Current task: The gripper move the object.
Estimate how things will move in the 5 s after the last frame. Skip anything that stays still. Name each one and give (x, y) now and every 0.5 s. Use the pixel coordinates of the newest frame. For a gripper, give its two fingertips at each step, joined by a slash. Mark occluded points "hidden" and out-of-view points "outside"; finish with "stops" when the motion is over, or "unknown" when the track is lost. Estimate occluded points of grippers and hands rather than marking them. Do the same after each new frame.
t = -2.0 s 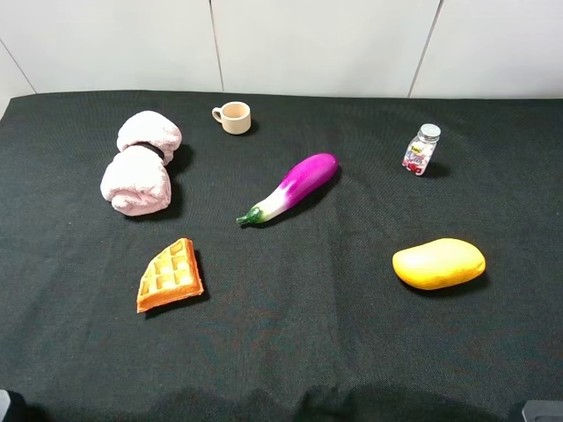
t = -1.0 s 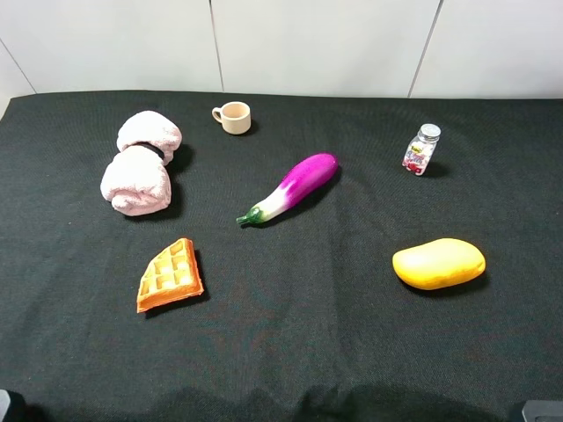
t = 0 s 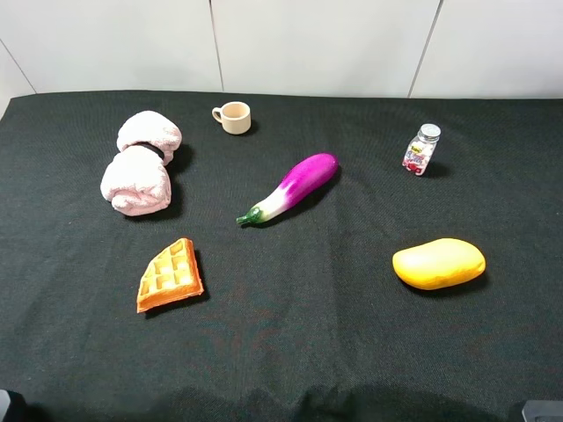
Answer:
black gripper: outside outside (0, 164)/(33, 154) (18, 158)/(54, 148) (47, 146)/(89, 139) (77, 135)/(124, 130) (98, 137)/(147, 133) (112, 150)/(159, 146) (123, 157)/(169, 154) (124, 156)/(170, 153) (120, 163)/(167, 162)

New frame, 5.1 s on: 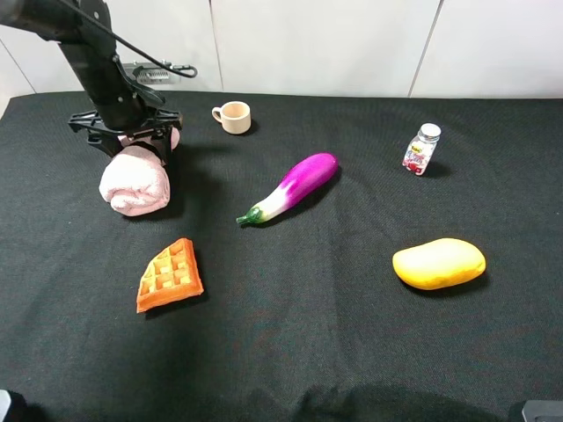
rolled pink towel: (140, 165) (139, 165) (141, 165) (141, 160) (149, 132) (181, 113) (222, 100) (232, 99) (240, 97) (249, 95) (256, 100)
black gripper: (119, 164)/(167, 164) (120, 167)/(165, 167) (126, 165)/(163, 165) (126, 159)/(164, 159) (134, 129)/(174, 132) (165, 108)/(207, 115) (202, 93)/(247, 103) (212, 91)/(257, 101) (223, 89)/(265, 99) (234, 88)/(273, 96) (241, 93)/(279, 99)

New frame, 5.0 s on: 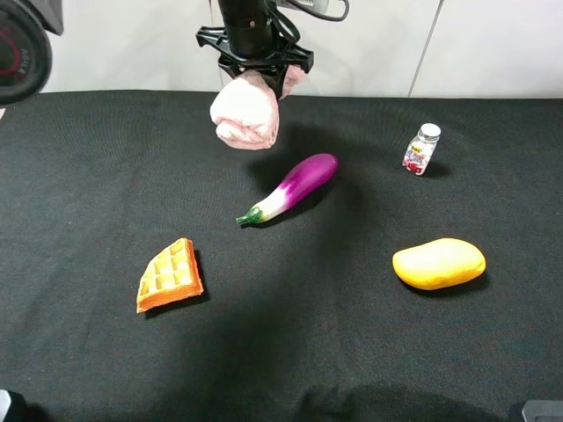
rolled pink towel: (256, 100) (259, 113) (260, 122) (259, 127) stops
black gripper: (241, 93)/(279, 99) (246, 106)/(282, 112) (247, 114)/(282, 120) (247, 119)/(281, 126) (247, 123)/(280, 130) (245, 128)/(278, 135) (245, 128)/(278, 135) (244, 127)/(279, 135) (242, 125)/(282, 135) (237, 107)/(282, 119) (224, 48)/(273, 60)

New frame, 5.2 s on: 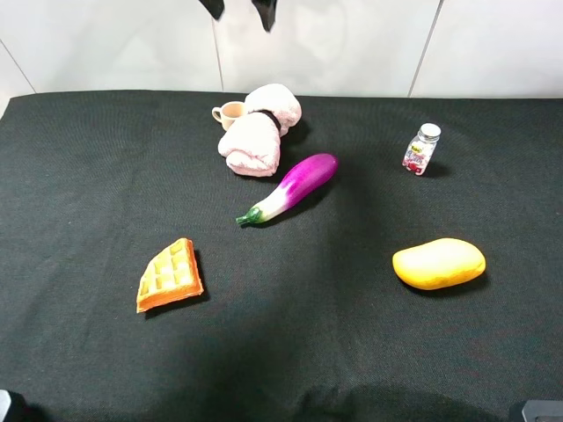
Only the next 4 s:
black gripper: (217, 19)/(268, 32) (103, 4)/(165, 18) outside outside outside outside outside outside outside

